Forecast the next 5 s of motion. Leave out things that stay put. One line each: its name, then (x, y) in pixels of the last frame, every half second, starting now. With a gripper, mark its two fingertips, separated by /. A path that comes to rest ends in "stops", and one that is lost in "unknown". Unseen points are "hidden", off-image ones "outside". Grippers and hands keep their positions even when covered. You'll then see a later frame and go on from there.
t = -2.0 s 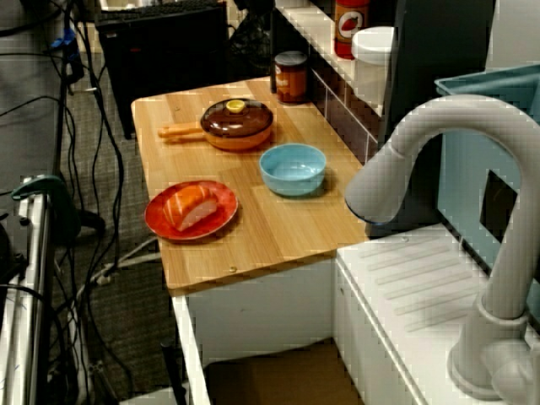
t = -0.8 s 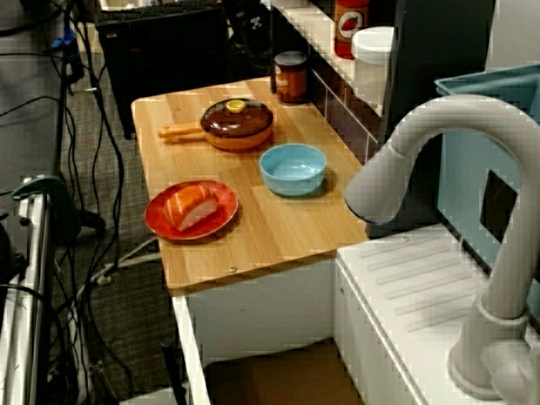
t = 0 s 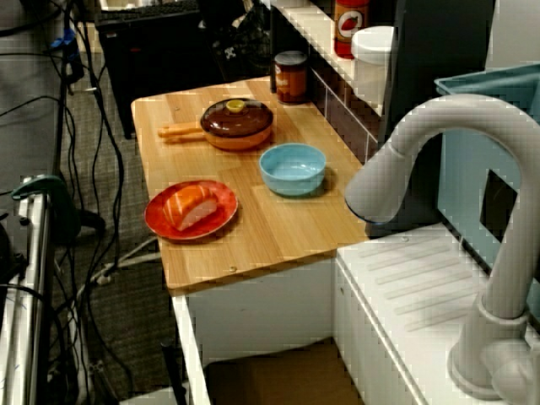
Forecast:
dark lid with yellow knob: (236, 116) (236, 116) (236, 116) (236, 116) (236, 116) (236, 116) (236, 116) (235, 111) (233, 106) (225, 100) (212, 93)
black robot gripper: (235, 75)/(226, 62) (244, 90)/(235, 75) (246, 97)/(236, 82) (239, 107)/(230, 91) (240, 111)/(231, 94) (243, 111)/(233, 94) (247, 116)/(237, 100) (244, 108)/(235, 95) (240, 100)/(234, 90) (231, 93)/(225, 84) (218, 87)/(211, 79)

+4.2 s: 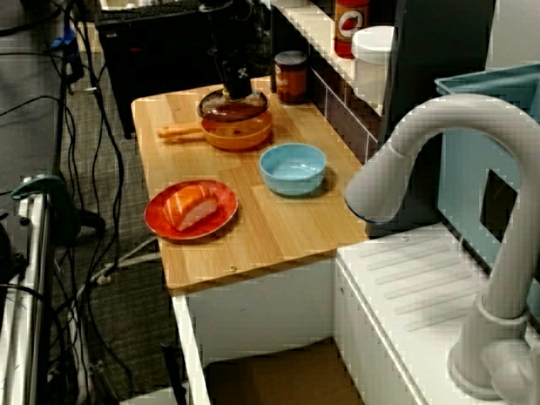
dark lid with yellow knob: (233, 104) (220, 97) (207, 90) (194, 83) (190, 88) (190, 99) (190, 105) stops
black robot gripper: (239, 96)/(233, 88) (226, 90)/(219, 82) (213, 85)/(206, 77) (200, 79)/(193, 71) (197, 84)/(188, 76) (199, 85)/(189, 74) (201, 87)/(190, 74) (204, 89)/(193, 76) (212, 89)/(200, 75) (209, 119)/(196, 103) (196, 138)/(182, 120)

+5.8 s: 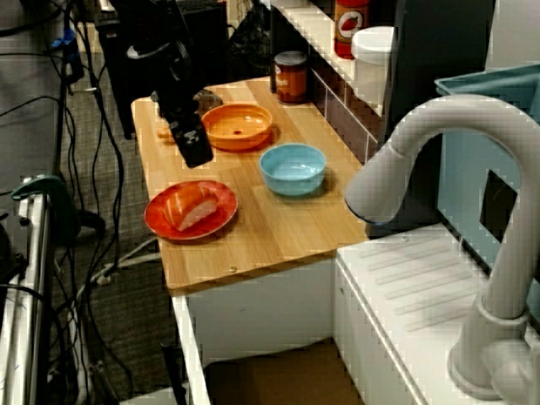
salmon sushi piece: (191, 207) (191, 207) (191, 207) (191, 207) (191, 207) (188, 193) (190, 140) (201, 81) (212, 58) (218, 65) (219, 78)
black robot gripper: (200, 164)/(180, 141) (206, 175)/(182, 149) (203, 183)/(181, 157) (208, 208)/(183, 179) (218, 224)/(188, 191) (216, 206)/(191, 179) (219, 155)/(193, 129) (229, 90)/(204, 71) (237, 66)/(213, 49) (242, 73)/(218, 55) (244, 85)/(219, 68)

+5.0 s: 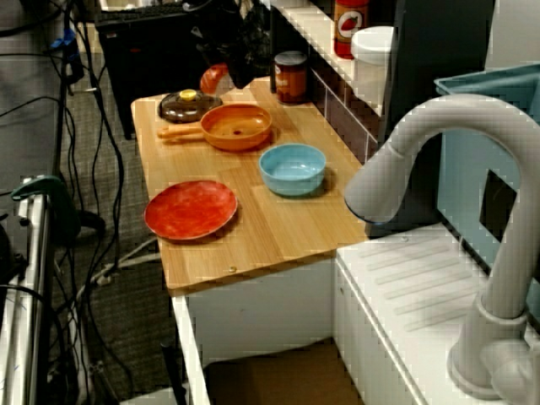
salmon sushi piece: (219, 78) (221, 92) (220, 100) (229, 115) (235, 122) stops
black robot gripper: (244, 85)/(219, 68) (245, 98)/(220, 81) (244, 107)/(219, 90) (246, 108)/(219, 98) (246, 105)/(219, 98) (240, 99)/(216, 91) (226, 97)/(208, 87) (207, 102)/(196, 90) (189, 111)/(183, 95) (186, 118)/(180, 102) (185, 124)/(178, 107)

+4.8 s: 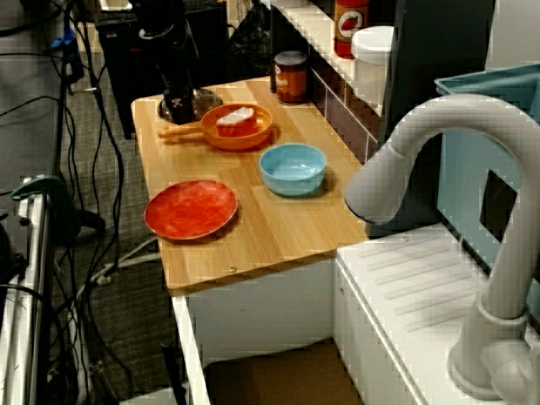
salmon sushi piece: (237, 121) (237, 121) (237, 121) (237, 121) (237, 119) (236, 117) (235, 116) (235, 113) (236, 109) (238, 104) (240, 98)
orange frying pan: (229, 127) (229, 127) (229, 127) (229, 127) (229, 125) (227, 123) (226, 122) (226, 119) (228, 115) (230, 111) (233, 106)
black robot gripper: (184, 122)/(178, 105) (186, 128)/(178, 111) (184, 138)/(176, 120) (183, 142)/(176, 125) (183, 139)/(178, 126) (183, 135)/(178, 124) (181, 135)/(176, 124) (181, 131)/(176, 120) (183, 126)/(178, 115) (184, 122)/(179, 111) (186, 117)/(181, 107)

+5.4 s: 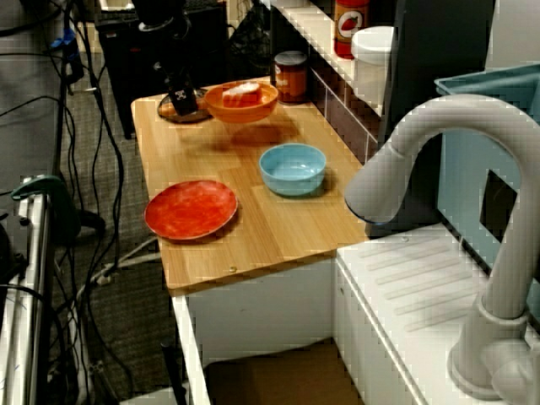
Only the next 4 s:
salmon sushi piece: (242, 94) (260, 78) (275, 67) (277, 84) (272, 104) (265, 122) (257, 134) (247, 137) (236, 139)
orange frying pan: (235, 102) (251, 86) (267, 73) (271, 88) (260, 110) (248, 131) (241, 144) stops
black robot gripper: (187, 113)/(182, 103) (204, 99)/(198, 89) (221, 89)/(214, 79) (224, 104)/(217, 94) (216, 117)/(208, 104) (208, 127)/(198, 112) (204, 132)/(194, 116) (209, 127)/(199, 112) (214, 123)/(203, 108)

